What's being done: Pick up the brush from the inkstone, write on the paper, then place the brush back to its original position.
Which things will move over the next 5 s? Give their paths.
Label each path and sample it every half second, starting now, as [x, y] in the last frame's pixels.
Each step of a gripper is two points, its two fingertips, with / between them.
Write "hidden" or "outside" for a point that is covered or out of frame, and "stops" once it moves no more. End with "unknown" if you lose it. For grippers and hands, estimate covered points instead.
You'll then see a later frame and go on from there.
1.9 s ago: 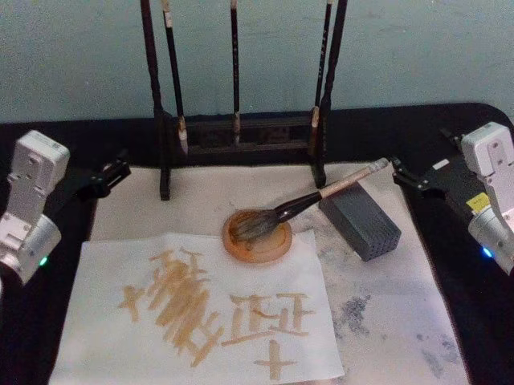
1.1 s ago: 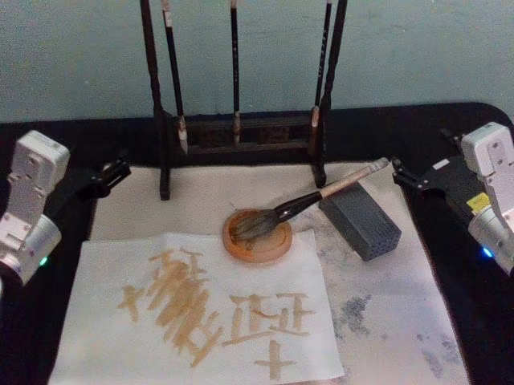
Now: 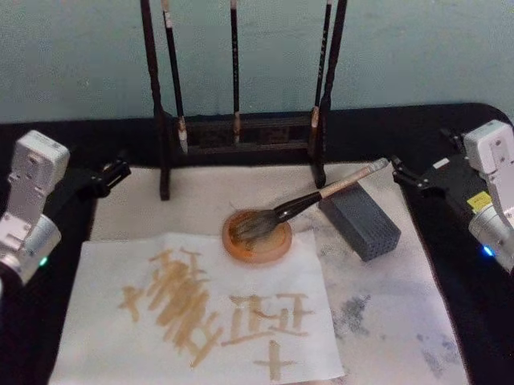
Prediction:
robot's right gripper: [396, 162]/[442, 137] [396, 164]/[443, 143] [397, 167]/[435, 161] [390, 176]/[416, 184] [389, 174]/[410, 191] [380, 157]/[395, 176] [368, 158]/[380, 179] [366, 158]/[375, 182] [362, 158]/[370, 182] stops

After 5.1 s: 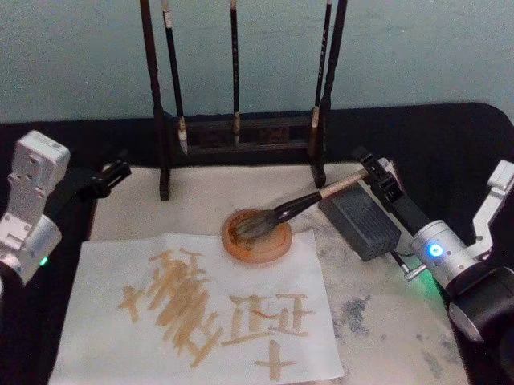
large calligraphy brush: [304, 203] [304, 203] [304, 204] [306, 202] [310, 198] [314, 192] [307, 189] [287, 195] [258, 204] [224, 218] [215, 234]
robot's right gripper: [359, 155]/[368, 179] [360, 157]/[366, 175] [363, 164]/[365, 170] [364, 164]/[366, 168] [373, 153]/[375, 157] [374, 133]/[377, 137] [346, 119]/[350, 121] [305, 118]/[312, 116] [258, 129]/[266, 124] [214, 146]/[221, 141] [200, 167]/[208, 161]

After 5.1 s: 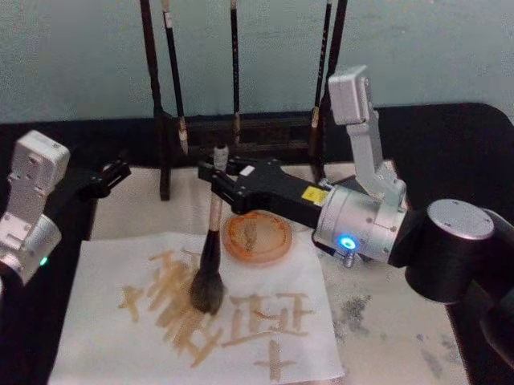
large calligraphy brush: [213, 237] [226, 241] [248, 238] [278, 233] [265, 231] [250, 240] [234, 254] [232, 262] [257, 258] [284, 251] [285, 244]
robot's right gripper: [204, 170]/[211, 165] [236, 175]/[243, 171] [264, 176]/[271, 172] [302, 176]/[309, 171] [291, 167]/[298, 162] [235, 161]/[242, 156] [216, 183]/[223, 177] [244, 198]/[250, 194] [281, 195]/[288, 191] [313, 193]/[320, 189] [323, 175]/[329, 171]

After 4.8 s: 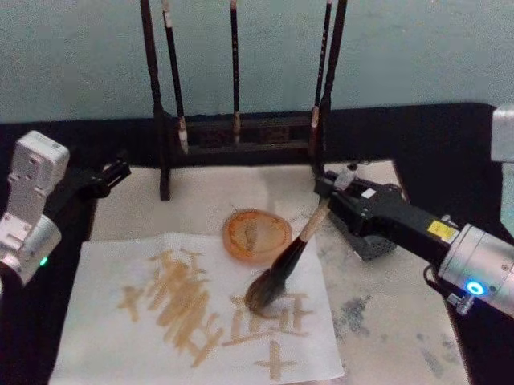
large calligraphy brush: [296, 247] [267, 238] [238, 229] [235, 225] [229, 253] [258, 246] [281, 239] [281, 196] [290, 176] [292, 181] [301, 184]
robot's right gripper: [322, 186]/[328, 182] [303, 158]/[309, 154] [251, 157]/[258, 152] [247, 154]/[254, 150] [240, 180]/[246, 176] [273, 178]/[279, 174] [302, 171]/[308, 167] [308, 124]/[314, 122] [332, 100]/[337, 102] [335, 116]/[339, 119] [347, 122]/[350, 125]

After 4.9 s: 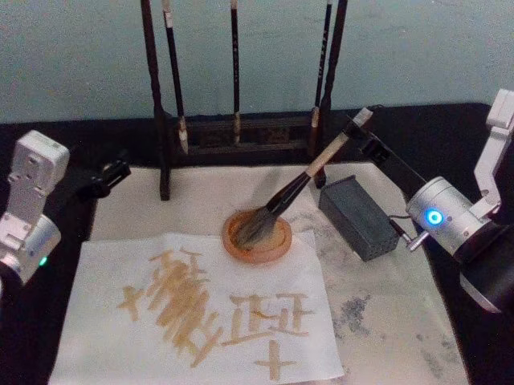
large calligraphy brush: [299, 183] [309, 187] [310, 194] [311, 197] [313, 201] [315, 202] [318, 203] stops
robot's right gripper: [343, 121]/[347, 124] [355, 127]/[359, 130] [359, 138]/[362, 142] [363, 146]/[366, 150] [367, 153]/[370, 158] [366, 154]/[370, 158] [366, 149]/[377, 164] [366, 151]/[385, 174] [360, 159]/[383, 179] [357, 168]/[385, 185] [359, 171]/[390, 186]

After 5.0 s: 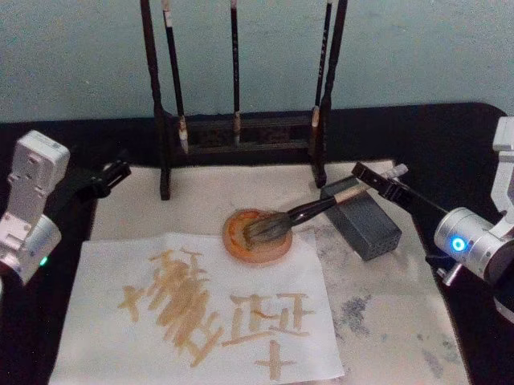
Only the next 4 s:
robot's right gripper: [359, 171]/[390, 186] [364, 174]/[396, 189] [374, 178]/[407, 193] [375, 189]/[409, 203] [386, 193]/[421, 207] [373, 194]/[414, 196] [325, 186]/[369, 173] [296, 189]/[339, 169] [298, 188]/[341, 169]

